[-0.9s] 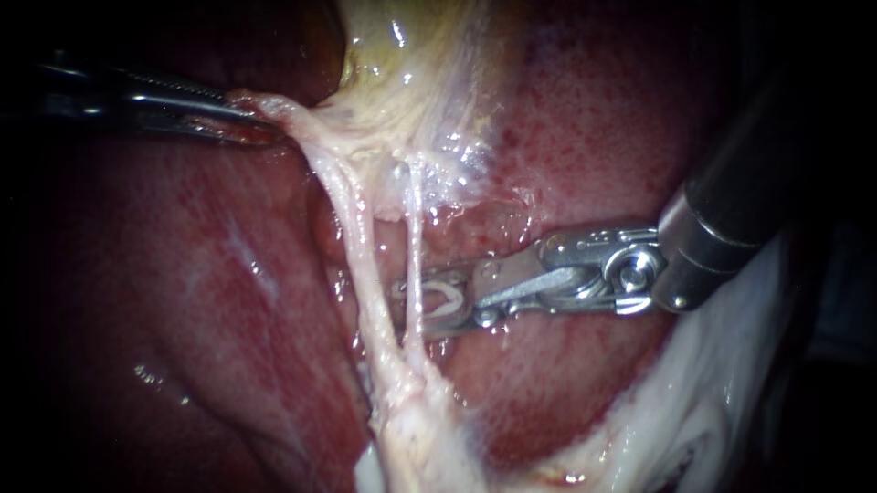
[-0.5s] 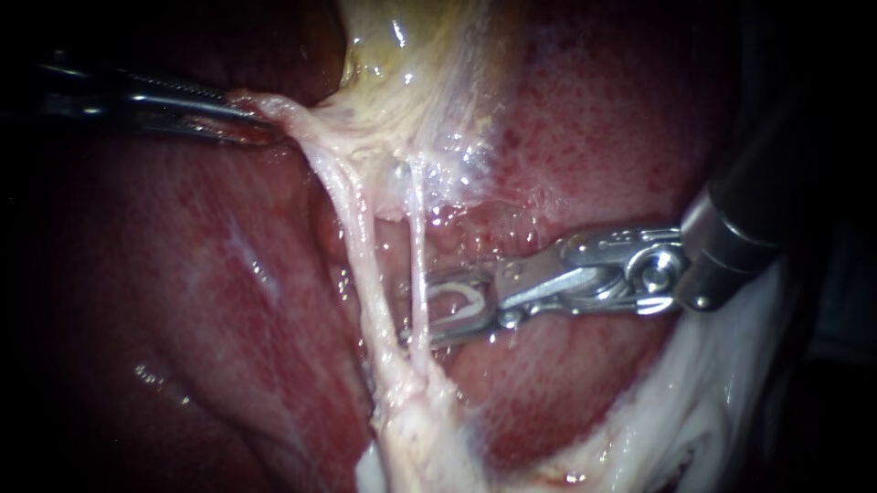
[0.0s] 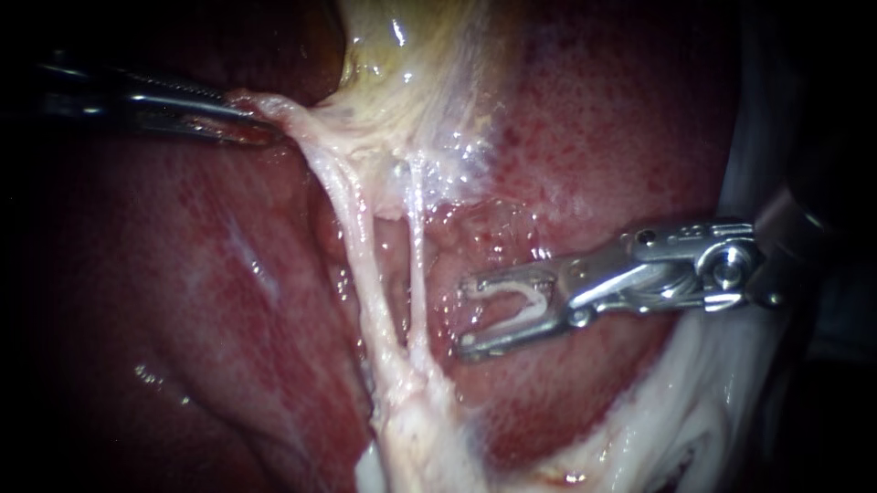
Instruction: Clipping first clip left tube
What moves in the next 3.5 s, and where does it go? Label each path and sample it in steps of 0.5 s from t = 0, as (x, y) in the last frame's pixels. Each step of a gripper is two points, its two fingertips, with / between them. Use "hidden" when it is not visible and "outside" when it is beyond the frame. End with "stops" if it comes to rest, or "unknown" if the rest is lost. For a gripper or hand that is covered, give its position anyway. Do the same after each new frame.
white surgical clip: (506, 311) (485, 342) (451, 343) (433, 344) (398, 358) (373, 378) (363, 391) (354, 383)
right gripper: (462, 286)/(459, 351) (436, 316)/(440, 385) (405, 319)/(401, 385) (389, 321)/(383, 385) (352, 336)/(347, 399) (325, 355)/(321, 420) (314, 372)/(312, 425) (306, 378)/(304, 398)

